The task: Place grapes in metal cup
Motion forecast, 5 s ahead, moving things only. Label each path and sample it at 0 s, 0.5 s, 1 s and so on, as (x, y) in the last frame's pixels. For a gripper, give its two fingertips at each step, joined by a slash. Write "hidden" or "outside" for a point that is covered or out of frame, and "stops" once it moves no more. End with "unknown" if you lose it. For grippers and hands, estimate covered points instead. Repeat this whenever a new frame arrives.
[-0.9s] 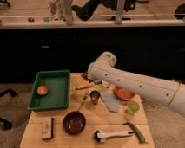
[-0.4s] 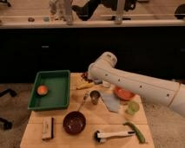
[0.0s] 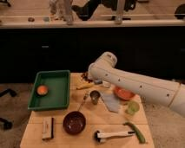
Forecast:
bunch of purple grapes: (87, 77) (87, 77) (89, 79) (90, 81) (92, 84) (93, 87) (92, 91) (91, 93) (90, 94) (90, 95) (90, 96)
robot's right gripper: (89, 75)/(89, 73) (89, 75)/(89, 74) (91, 76)/(91, 75) (92, 79)/(92, 78) (95, 82)/(95, 81) (96, 85)/(96, 84) (94, 89)/(94, 87) (92, 90)/(92, 88) (92, 91)/(92, 89) (93, 92)/(93, 91) (93, 93)/(93, 92)

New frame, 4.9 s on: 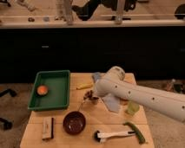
bunch of purple grapes: (90, 96) (90, 95) (92, 94) (93, 94) stops
robot's right gripper: (93, 93)/(93, 92) (93, 93)/(93, 91) (94, 92)/(94, 90) (97, 91)/(97, 90) (97, 92)/(98, 91) (97, 93)/(97, 91) (97, 93)/(97, 91) (97, 93)/(97, 91) (97, 93)/(97, 91) (97, 96)/(97, 89) (97, 101)/(98, 83)

